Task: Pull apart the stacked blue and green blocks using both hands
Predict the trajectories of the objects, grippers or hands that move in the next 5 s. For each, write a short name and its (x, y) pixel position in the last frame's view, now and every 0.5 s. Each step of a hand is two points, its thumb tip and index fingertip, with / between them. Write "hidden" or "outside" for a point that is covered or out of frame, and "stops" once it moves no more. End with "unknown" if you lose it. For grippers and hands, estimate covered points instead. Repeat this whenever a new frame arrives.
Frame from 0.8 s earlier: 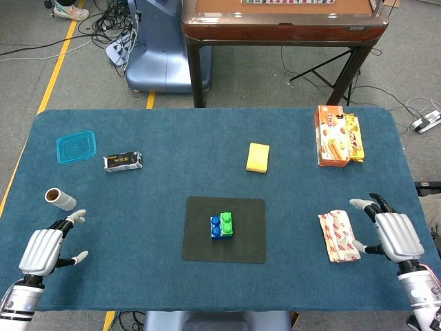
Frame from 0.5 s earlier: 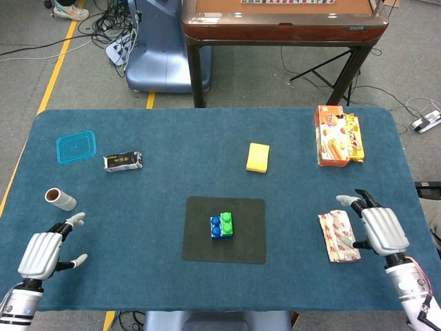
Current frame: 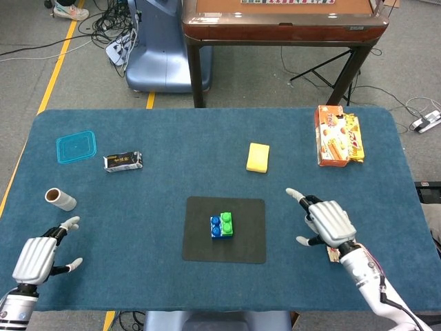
blue toy block: (221, 228) (221, 228) (221, 228) (221, 228) (221, 228) (221, 228) (220, 228) (220, 228) (223, 216) (223, 199) (215, 191)
green toy block: (226, 223) (226, 223) (226, 223) (226, 223) (226, 223) (226, 223) (225, 224) (225, 224) (230, 213) (232, 198) (225, 190)
left robot hand: (81, 259)/(79, 218) (81, 261)/(78, 220) (81, 263)/(78, 221) (82, 263)/(78, 222) (83, 265)/(79, 224) (83, 266)/(80, 225) (83, 267)/(80, 225) (84, 267)/(80, 226) (93, 259)/(90, 218) (123, 236)/(121, 194) (160, 220)/(158, 177)
right robot hand: (297, 239)/(287, 190) (269, 238)/(256, 191) (245, 237)/(229, 192) (236, 238)/(223, 194) (232, 239)/(221, 203) (231, 238)/(223, 209) (229, 237)/(223, 212) (227, 237)/(222, 212) (231, 227)/(227, 201) (232, 213)/(229, 184) (226, 206)/(222, 175)

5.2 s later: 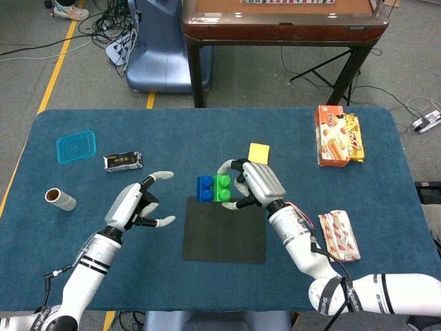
blue toy block: (211, 189) (200, 189) (197, 192) (196, 196) (194, 200) (191, 198) (185, 199) (182, 218) (191, 225) (186, 242) (186, 242)
green toy block: (221, 188) (211, 187) (209, 190) (208, 193) (207, 196) (209, 194) (213, 192) (229, 206) (239, 190) (228, 143) (226, 140)
left robot hand: (174, 218)/(172, 174) (189, 215)/(186, 171) (187, 212)/(183, 172) (188, 212)/(185, 181) (189, 214)/(185, 186) (188, 212)/(184, 183) (182, 212)/(176, 185) (177, 230)/(176, 201) (180, 232)/(181, 190) (156, 225)/(150, 177) (90, 222)/(79, 177)
right robot hand: (223, 204)/(218, 173) (212, 204)/(208, 172) (209, 206)/(205, 176) (209, 208)/(205, 178) (209, 210)/(204, 181) (210, 208)/(206, 179) (214, 207)/(209, 177) (233, 220)/(224, 190) (248, 215)/(237, 175) (266, 212)/(256, 172) (312, 216)/(303, 179)

